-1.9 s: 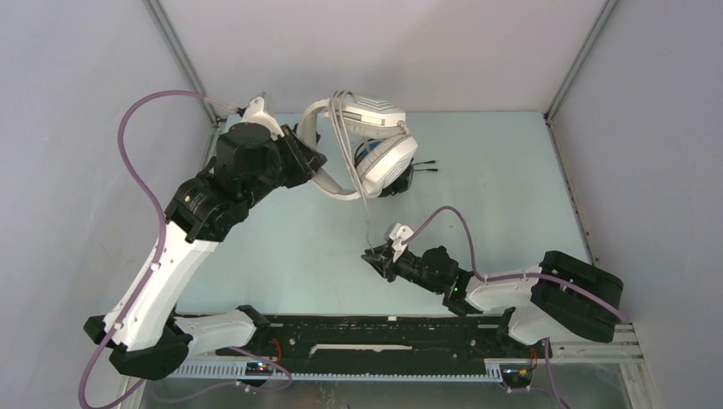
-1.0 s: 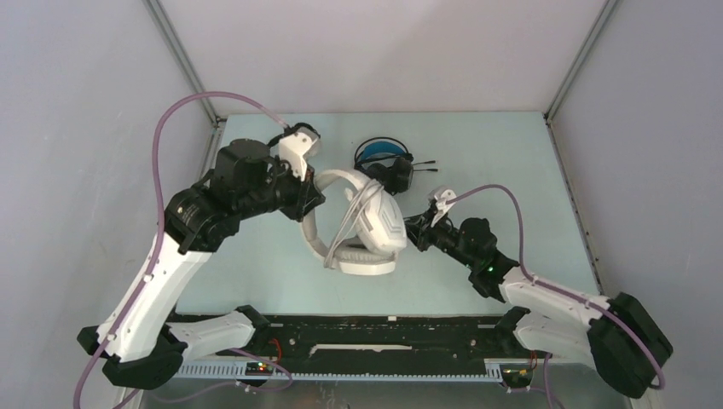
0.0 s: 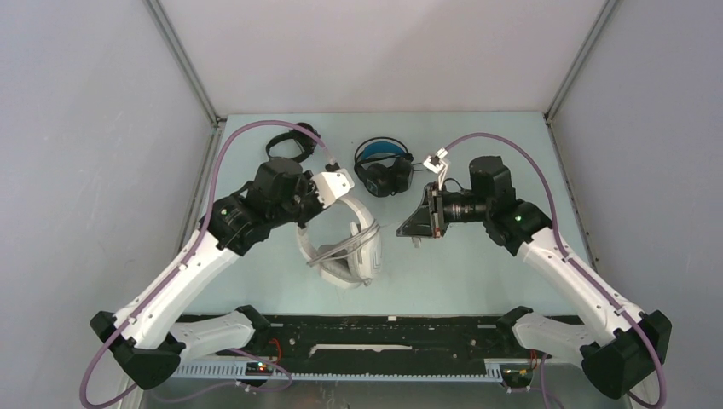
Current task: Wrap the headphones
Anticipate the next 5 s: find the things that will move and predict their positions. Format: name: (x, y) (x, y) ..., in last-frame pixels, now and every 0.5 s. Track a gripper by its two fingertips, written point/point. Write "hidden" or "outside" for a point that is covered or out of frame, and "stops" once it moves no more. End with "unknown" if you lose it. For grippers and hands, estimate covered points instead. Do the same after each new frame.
white headphones with grey cable: (341, 241) (341, 233) (343, 225) (353, 213) (359, 198) (364, 186) (363, 174) (362, 162) (362, 155) (364, 170) (369, 190)
robot's left gripper: (319, 199)/(320, 201) (312, 190)/(314, 191) (309, 191)/(310, 192) (313, 190)/(314, 191) (313, 177)/(315, 177) (315, 165)/(317, 166) (318, 155)/(320, 155) (312, 143)/(314, 143) (307, 140)/(309, 140) (316, 157)/(318, 158) (328, 165)/(330, 166)
robot's right gripper: (398, 230)/(398, 230) (378, 213)/(379, 213) (366, 203)/(366, 203) (371, 183)/(371, 183) (367, 176)/(367, 177) (364, 170)/(365, 171) (366, 165)/(367, 167) (369, 180)/(370, 181) (377, 198)/(382, 194) (430, 173)/(444, 163) (432, 174)/(442, 165)

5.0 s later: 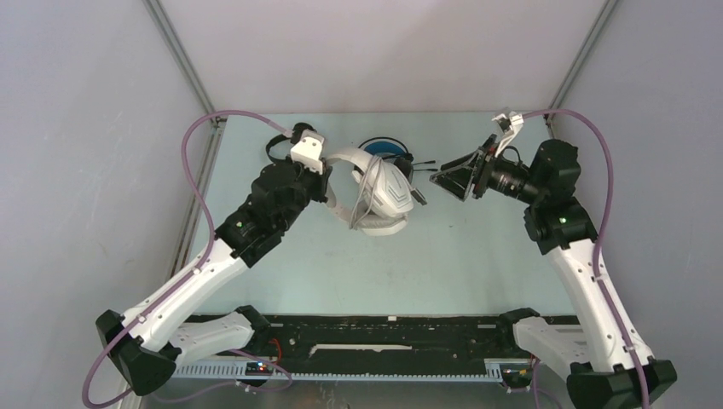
robot's left gripper: (329, 166)/(330, 166) (332, 166)/(334, 167) (333, 167)/(335, 168) (332, 166)/(334, 167) (332, 168)/(334, 169) (331, 167)/(333, 168) (319, 164)/(321, 165) (316, 162)/(318, 163) (318, 161)/(320, 162) (317, 168)/(319, 169) (315, 174)/(317, 175)
robot's right gripper: (431, 176)/(440, 167) (418, 194)/(421, 185) (415, 204)/(420, 193) (410, 208)/(415, 197) (409, 217)/(415, 204) (412, 204)/(412, 204) (403, 195)/(403, 195) (386, 170)/(386, 170) (377, 168)/(377, 168) (371, 171)/(371, 171) (369, 171)/(369, 171)

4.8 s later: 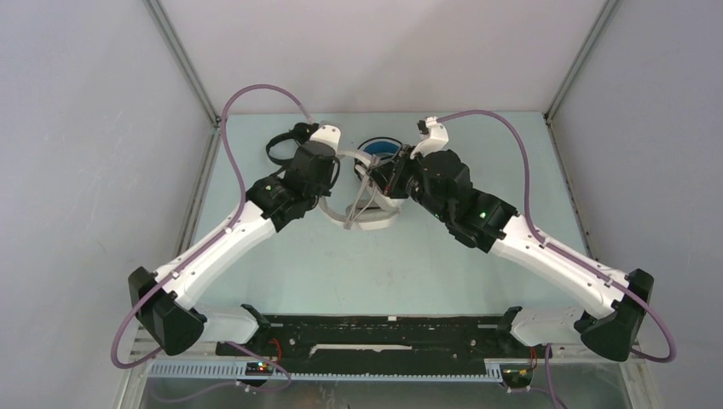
white headphones with grey cable: (361, 190) (358, 189) (355, 183) (351, 165) (357, 173) (363, 180) (365, 183) (365, 184) (363, 188) (355, 204) (351, 212)
robot's left gripper: (316, 173)/(318, 173) (311, 175)/(313, 175) (308, 173)/(310, 173) (303, 158)/(305, 159) (310, 163)/(312, 164) (320, 166)/(322, 166) (324, 167)/(326, 168) (324, 168)/(326, 168) (322, 172)/(324, 173) (318, 188)/(320, 189) (315, 193)/(317, 194)
robot's right gripper: (370, 171)/(371, 171) (367, 174)/(367, 174) (361, 178)/(362, 178) (357, 183)/(360, 184) (384, 167)/(393, 165) (385, 154)/(394, 152) (377, 160)/(384, 158) (372, 163)/(379, 160) (370, 167)/(373, 165) (361, 186)/(365, 184) (358, 193)/(361, 192)

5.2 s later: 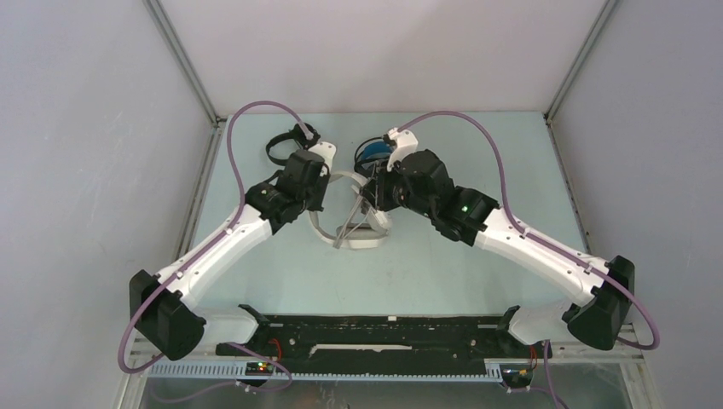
white headphones with grey cable: (351, 211) (366, 194) (375, 199) (376, 221) (376, 233) (377, 234) (376, 233) (374, 232) stops
robot's left gripper: (316, 193)/(318, 194) (330, 181)/(331, 181) (339, 180)/(341, 180) (344, 206)/(346, 207) (345, 224)/(347, 225) (348, 215)/(352, 217) (346, 215)/(353, 219) (342, 207)/(355, 216) (331, 168)/(350, 177) (284, 147)/(320, 158) (285, 163)/(321, 172)
robot's right gripper: (360, 191)/(364, 190) (364, 177)/(368, 176) (395, 162)/(403, 158) (404, 190)/(429, 179) (410, 200)/(436, 190) (403, 217)/(430, 209) (403, 214)/(430, 206) (405, 213)/(431, 206) (413, 220)/(441, 214) (438, 214)/(469, 213) (438, 213)/(470, 216)

